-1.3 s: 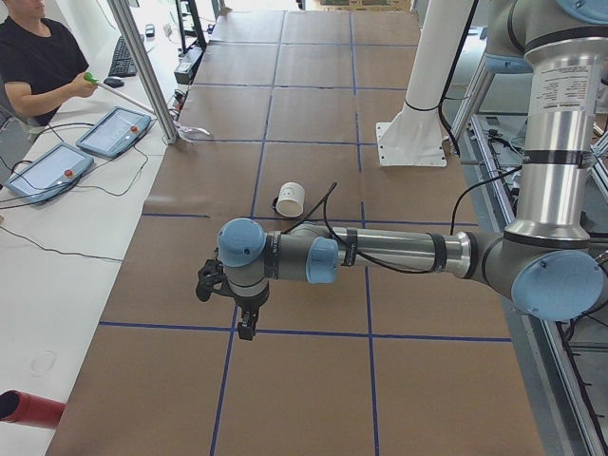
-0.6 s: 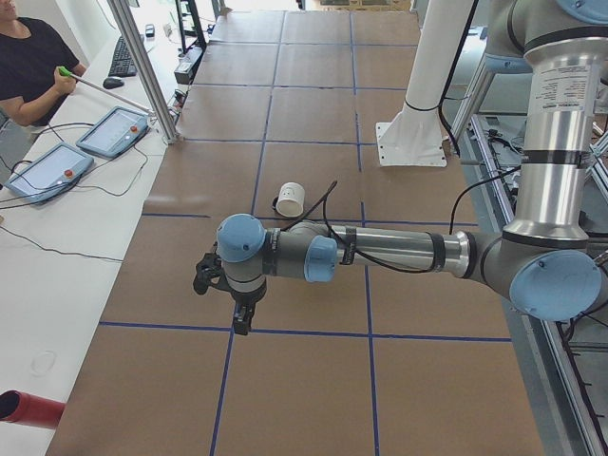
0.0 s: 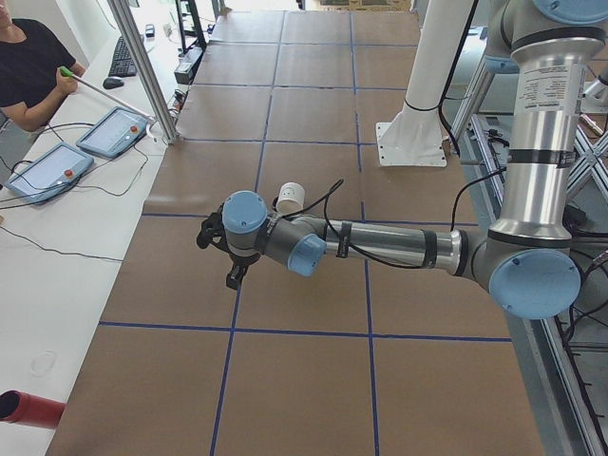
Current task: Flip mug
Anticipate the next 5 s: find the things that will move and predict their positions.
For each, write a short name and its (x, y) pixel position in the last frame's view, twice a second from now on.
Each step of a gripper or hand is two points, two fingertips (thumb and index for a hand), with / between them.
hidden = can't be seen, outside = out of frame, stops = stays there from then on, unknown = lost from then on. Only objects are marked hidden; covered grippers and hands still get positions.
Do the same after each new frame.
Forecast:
white mug with black handle: (290, 199) (290, 199) (290, 199) (290, 199) (290, 199) (291, 199) (292, 198) (298, 189) (304, 176) (294, 153) (284, 130)
reacher tool with green handle: (110, 97) (111, 98) (111, 99) (112, 101) (109, 101) (106, 105) (104, 114) (104, 118) stops
human hand on the left: (67, 76)/(76, 83) (68, 76)/(77, 83) (69, 77)/(78, 83) (69, 77)/(79, 84) (69, 76)/(78, 84) (68, 78)/(77, 86) (67, 83)/(75, 91) (68, 87)/(75, 94) stops
human hand on the right: (69, 74)/(67, 83) (70, 74)/(68, 83) (71, 74)/(69, 83) (72, 74)/(70, 83) (72, 74)/(71, 83) (73, 76)/(75, 85) (75, 80)/(80, 88) stops
robot's left gripper: (238, 284)/(253, 255) (250, 244)/(258, 216) (258, 239)/(261, 211) (269, 223)/(269, 197) (279, 213)/(276, 188) (284, 205)/(281, 181) (285, 202)/(282, 181) (285, 189)/(284, 186) (296, 172)/(295, 170) (290, 151)/(290, 149) (279, 120)/(278, 119)

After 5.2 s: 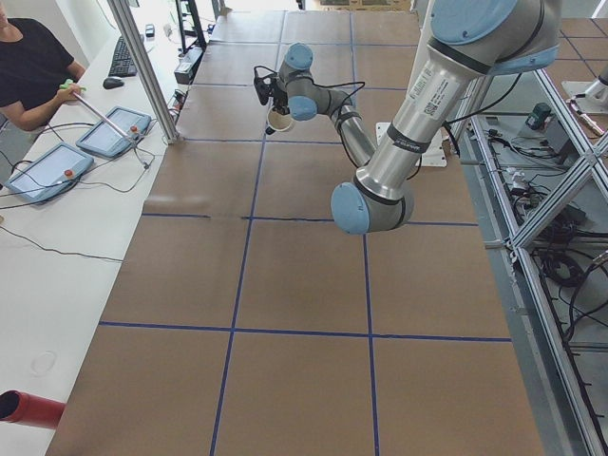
white mug with black handle: (279, 119) (285, 123) (290, 127) (296, 132) (298, 131) stops
robot's left gripper: (275, 111)/(275, 110) (282, 113)/(282, 112) (287, 118)/(287, 117) (293, 124)/(292, 123) (295, 124)/(295, 123) (296, 125)/(296, 124) (300, 127)/(297, 119) (300, 121)/(297, 109) (290, 113)/(290, 101) (275, 118)/(278, 105) (249, 135)/(257, 122)

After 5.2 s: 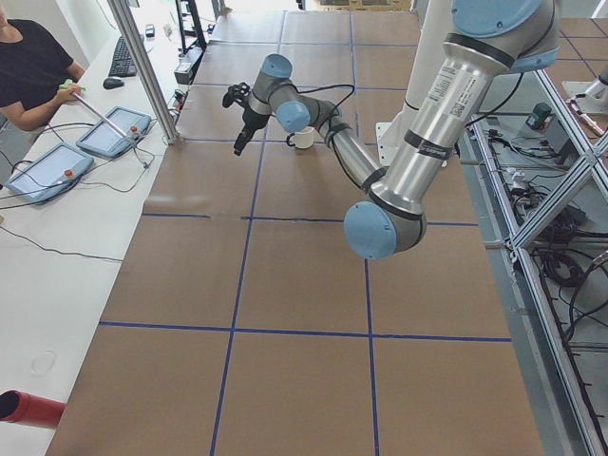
robot's left gripper: (238, 154)/(249, 139) (228, 198)/(243, 180) (220, 249)/(234, 225) (222, 295)/(234, 267) (239, 328)/(248, 295) (256, 345)/(264, 310) (261, 342)/(268, 307) stops

